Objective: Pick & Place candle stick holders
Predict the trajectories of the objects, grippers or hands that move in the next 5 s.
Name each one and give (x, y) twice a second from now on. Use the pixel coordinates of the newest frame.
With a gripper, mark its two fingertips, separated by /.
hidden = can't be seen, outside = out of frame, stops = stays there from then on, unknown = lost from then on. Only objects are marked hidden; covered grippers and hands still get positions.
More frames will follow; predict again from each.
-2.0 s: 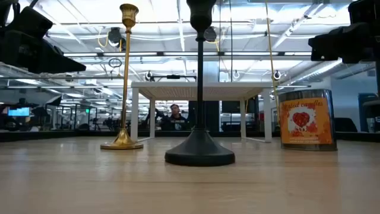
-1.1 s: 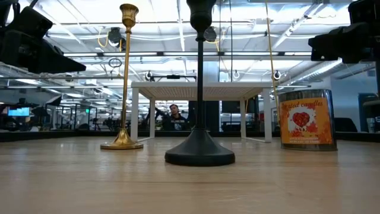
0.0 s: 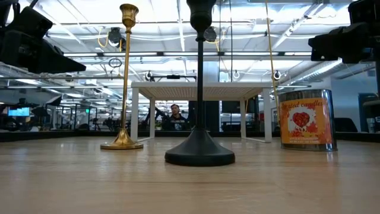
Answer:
robot's right gripper: (311, 45)/(310, 45) (311, 45)/(310, 45) (311, 45)/(310, 45) (311, 45)/(310, 45) (311, 45)/(310, 45) (310, 44)/(310, 44) (307, 41)/(307, 41) (328, 24)/(328, 25) outside outside outside

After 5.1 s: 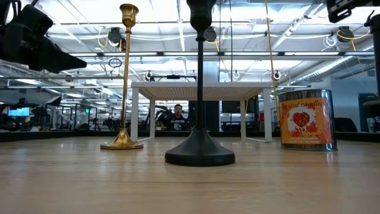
gold candlestick holder: (125, 77) (125, 77) (125, 77) (125, 77) (125, 77) (129, 72) (153, 46) (176, 21) (174, 31) (166, 51) (166, 55)
robot's left gripper: (87, 64)/(86, 64) (88, 52)/(87, 51) (89, 37)/(86, 33) (108, 49)/(101, 39) (136, 52)/(131, 44) (144, 62)/(143, 60) (174, 2)/(174, 2) outside (176, 28)/(176, 28) (174, 53)/(175, 53) (173, 57)/(177, 55)

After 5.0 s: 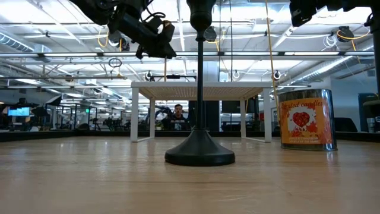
gold candlestick holder: hidden hidden hidden hidden hidden hidden hidden (366, 26) (339, 14) (279, 10) (249, 29)
robot's left gripper: (173, 57)/(177, 55) (170, 53)/(176, 52) (154, 40)/(158, 39) (154, 18)/(155, 13) (155, 7)/(154, 1) (154, 6)/outside (154, 6)/outside (154, 6)/outside (154, 6)/outside (157, 1)/outside outside
robot's right gripper: outside outside outside outside outside outside outside outside outside outside outside/(230, 0)

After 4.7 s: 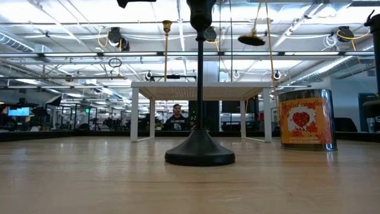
gold candlestick holder: (259, 8) (242, 42) (239, 45) (237, 49) (235, 51) stops
black candlestick holder: (200, 81) (200, 81) (200, 81) (200, 81) (200, 81) (200, 81) (200, 81) (200, 81) (201, 81) (204, 75) (206, 65)
robot's left gripper: outside (158, 0)/outside (157, 1)/outside (157, 0)/outside (151, 8)/(149, 0) (145, 2)/outside outside (149, 27)/(142, 17) (191, 80)/(187, 73) (215, 100)/(215, 99) (215, 35)/(216, 34)
robot's right gripper: outside (224, 14)/(225, 15) (220, 26)/(221, 27) (220, 29)/(222, 31) (218, 31)/(223, 35) (224, 26)/(229, 33) (242, 31)/(245, 37) (269, 26)/(265, 36) (271, 17)/(263, 31) (271, 2)/(261, 17) (268, 2)/(259, 17)

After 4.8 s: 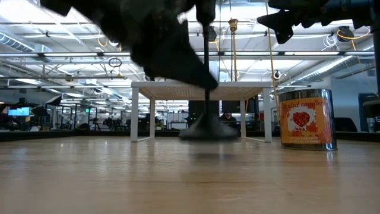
black candlestick holder: (207, 67) (203, 62) (200, 57) (197, 55) (198, 62) stops
robot's left gripper: (216, 84)/(217, 84) (208, 22)/(209, 21) (202, 49)/(202, 49) (199, 64)/(200, 63) (198, 68)/(200, 68) (198, 70)/(203, 68) (191, 63)/(196, 61) (157, 30)/(158, 26) (34, 7)/outside outside outside
robot's right gripper: (270, 2)/(260, 17) (261, 5)/(252, 19) (254, 5)/(245, 19) (253, 6)/(245, 19) (253, 6)/(245, 19) (254, 5)/(245, 19) (254, 6)/(246, 20) outside/(255, 16) outside/(247, 7) outside/(245, 8) outside/(244, 4)

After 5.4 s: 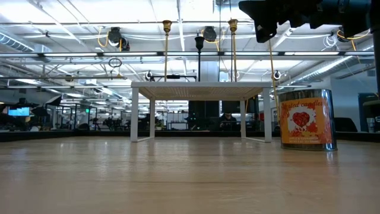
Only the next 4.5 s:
candle tin with orange label: hidden hidden hidden hidden hidden hidden hidden (168, 45) (167, 52) (166, 62)
robot's left gripper: outside outside outside outside outside outside (12, 63)/(12, 63) (162, 21)/(161, 21) (160, 46)/(160, 46) (159, 57)/(159, 57)
robot's right gripper: outside/(244, 4) outside outside outside outside outside/(244, 2) outside/(244, 2) outside/(244, 2) outside/(244, 5) outside/(244, 5)

